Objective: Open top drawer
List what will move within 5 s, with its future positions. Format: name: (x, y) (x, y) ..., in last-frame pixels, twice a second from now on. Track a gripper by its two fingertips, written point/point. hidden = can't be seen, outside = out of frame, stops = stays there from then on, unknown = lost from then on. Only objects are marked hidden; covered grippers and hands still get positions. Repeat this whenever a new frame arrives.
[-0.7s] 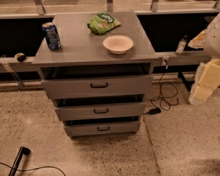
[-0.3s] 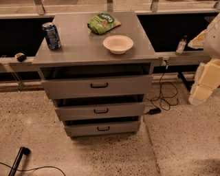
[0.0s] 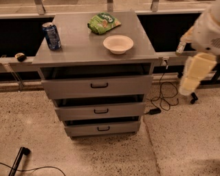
grey top drawer: (98, 83) (98, 83) (98, 83) (98, 83) (98, 83) (98, 83) (98, 83) (98, 83) (98, 84) (98, 87) (98, 90)
robot gripper: (181, 39)/(184, 93) (157, 48)/(159, 91) (150, 50)/(151, 90) (133, 60)/(140, 99) (118, 68)/(130, 105) (112, 70)/(123, 103) (111, 72)/(121, 102) (112, 74)/(120, 101) (115, 78)/(123, 103) (119, 83)/(128, 108) (123, 88)/(134, 113)

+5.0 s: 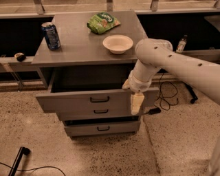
grey top drawer: (98, 90) (98, 91) (98, 91) (98, 91) (98, 91) (98, 92) (98, 93) (98, 95) (98, 98) (98, 101) (98, 102)
robot gripper: (123, 88)/(134, 113) (122, 85)/(131, 107) (121, 83)/(129, 101) (120, 82)/(125, 94) (118, 84)/(120, 86) (116, 90)/(118, 92) (115, 93)/(117, 95) (115, 95)/(117, 97) (116, 99)/(118, 101) (117, 103)/(119, 105) (117, 103)/(120, 106)

